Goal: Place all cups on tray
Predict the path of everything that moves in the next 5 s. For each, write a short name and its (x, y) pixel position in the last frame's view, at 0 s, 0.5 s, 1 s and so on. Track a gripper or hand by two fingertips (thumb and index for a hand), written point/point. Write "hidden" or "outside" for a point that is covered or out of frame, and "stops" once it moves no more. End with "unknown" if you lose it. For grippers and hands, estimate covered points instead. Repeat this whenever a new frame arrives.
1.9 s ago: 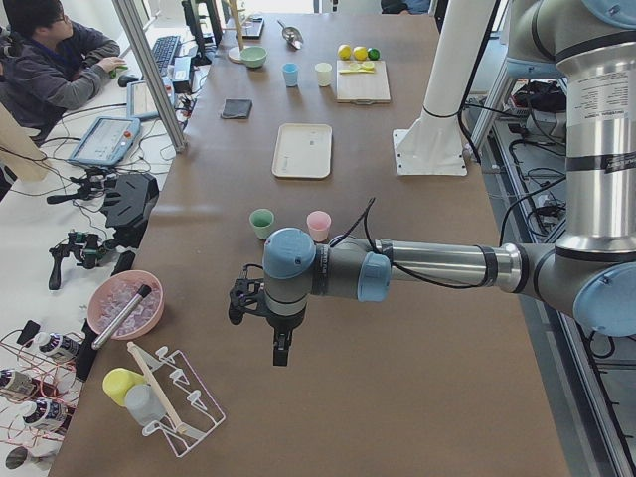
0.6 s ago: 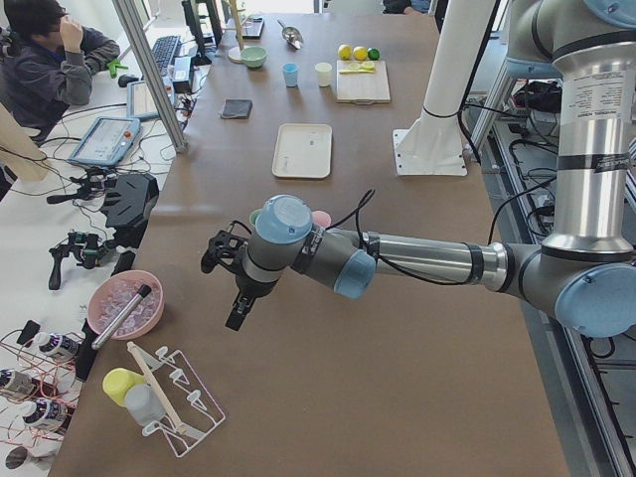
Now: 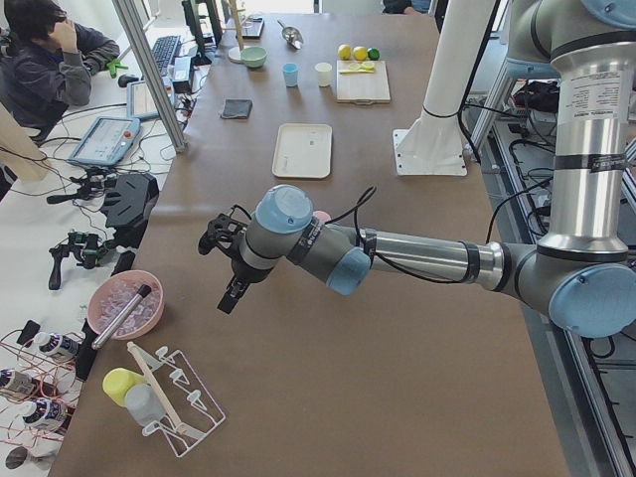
pink cup: (318, 226) (318, 226) (318, 226) (318, 226) (318, 220) (317, 210) (316, 197) (318, 175) (319, 154) hidden hidden
seated person's hand: (57, 27)/(63, 21) (61, 32)/(67, 26) (64, 36)/(70, 30) (66, 38)/(72, 32) (65, 37)/(71, 31) (63, 36)/(69, 29) (61, 35)/(67, 27) (58, 34)/(65, 22) (55, 33)/(63, 18) stops
robot's left gripper: (226, 305)/(245, 274) (252, 272)/(262, 242) (282, 246)/(289, 220) (304, 241)/(310, 217) (314, 244)/(319, 227) (316, 234)/(316, 232) (312, 196)/(312, 195) (318, 166)/(318, 165) (318, 163)/(318, 163) (315, 168)/(315, 166) (298, 172)/(301, 156)
robot's right gripper: (316, 4)/outside (312, 12)/(312, 5) (312, 26)/(314, 18) (313, 30)/(315, 21) (312, 30)/(315, 22) (313, 30)/(315, 22) (313, 30)/(315, 22) (313, 31)/(315, 22) (312, 31)/(314, 22) (312, 31)/(314, 22) (301, 34)/(303, 25)

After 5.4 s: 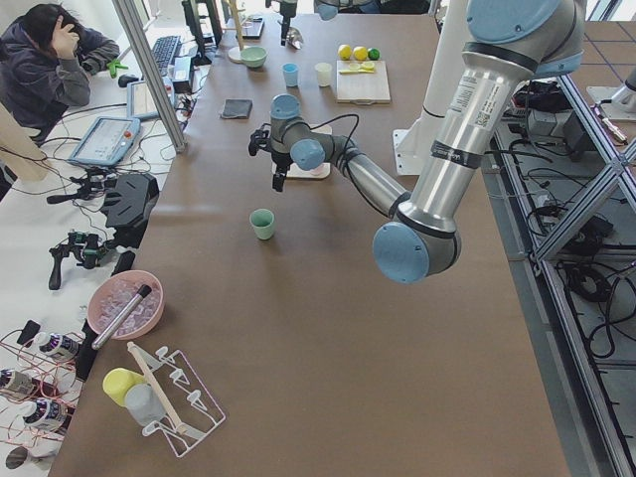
green cup: (262, 224) (262, 224) (262, 224) (262, 224) (262, 224) (262, 224) (262, 224) (262, 224) (262, 224) (265, 213) (268, 202)
blue cup: (290, 75) (290, 75) (290, 75) (290, 77) (291, 94) (291, 112) (291, 124) stops
robot's left gripper: (280, 190)/(287, 171) (275, 197)/(284, 177) (274, 196)/(283, 176) (273, 196)/(282, 176) (270, 198)/(279, 177) (268, 200)/(276, 179) (267, 201)/(275, 181) (259, 209)/(268, 189) (250, 229)/(261, 209) (250, 240)/(261, 221) (262, 230)/(268, 221)
robot's right gripper: (284, 45)/(286, 37) (286, 63)/(287, 53) (291, 69)/(291, 63) (292, 68)/(292, 67) (291, 85)/(291, 85) (294, 108)/(294, 108) (293, 116)/(296, 113) (292, 100)/(299, 90) (299, 63)/(304, 53) (304, 49)/(307, 39) (306, 43)/(307, 32)

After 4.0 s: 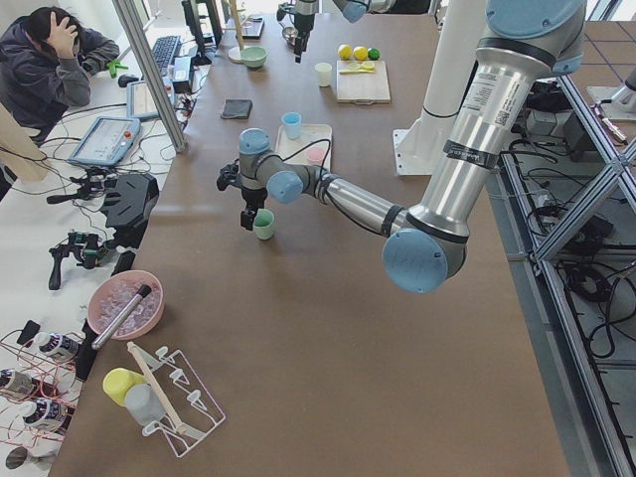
green cup: (262, 224) (265, 213) (268, 202) (271, 191) (277, 175) (282, 159) stops
seated person's hand: (50, 32)/(54, 13) (49, 33)/(54, 13) (48, 33)/(54, 13) (48, 34)/(53, 13) (46, 34)/(52, 14) (45, 35)/(50, 15) (35, 35)/(38, 18) (28, 34)/(30, 21) (51, 29)/(54, 21) (51, 26)/(54, 16) (48, 32)/(51, 24)
robot's left gripper: (250, 229)/(261, 209) (250, 240)/(261, 221) (262, 230)/(268, 221) (267, 193)/(268, 192) (282, 165)/(282, 165) (281, 161)/(282, 160) (277, 160)/(280, 150) (257, 165)/(265, 145) (253, 170)/(261, 151) stops
robot's right gripper: (299, 63)/(304, 53) (304, 49)/(307, 39) (306, 43)/(307, 32) (311, 35)/(311, 26) (314, 28)/(313, 19) (315, 28)/(314, 18) (315, 31)/(314, 22) (314, 40)/(315, 31) (318, 59)/(320, 50) (323, 73)/(324, 63) (323, 75)/(323, 68)

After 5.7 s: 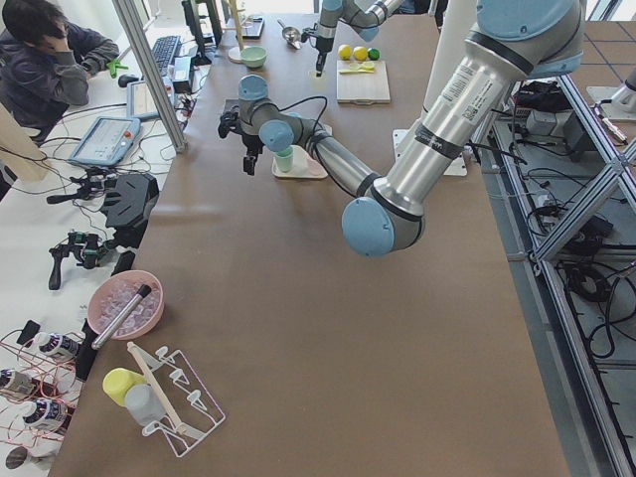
pale yellow cup: (317, 81) (316, 97) (315, 114) (314, 128) stops
robot's left gripper: (250, 177)/(259, 158) (248, 183)/(258, 164) (248, 184)/(258, 164) (248, 184)/(258, 164) (240, 199)/(250, 179) (213, 255)/(230, 233) (242, 324)/(256, 292) (277, 361)/(285, 324) (287, 364)/(290, 326) (293, 355)/(293, 318) (292, 358)/(292, 320)
robot's right gripper: (317, 84)/(317, 83) (321, 109)/(321, 108) (319, 120)/(319, 119) (306, 112)/(311, 106) (294, 71)/(301, 61) (296, 29)/(297, 18) (308, 4)/outside (328, 4)/outside (331, 7)/outside stops

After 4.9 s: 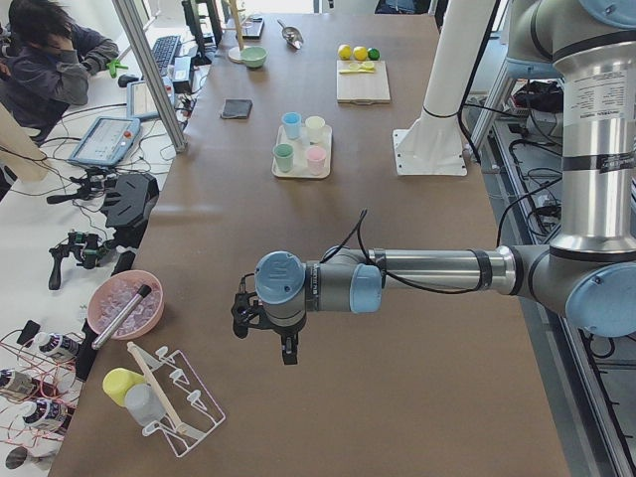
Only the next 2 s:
robot's left gripper: (292, 354)/(292, 317) (294, 368)/(294, 331) stops

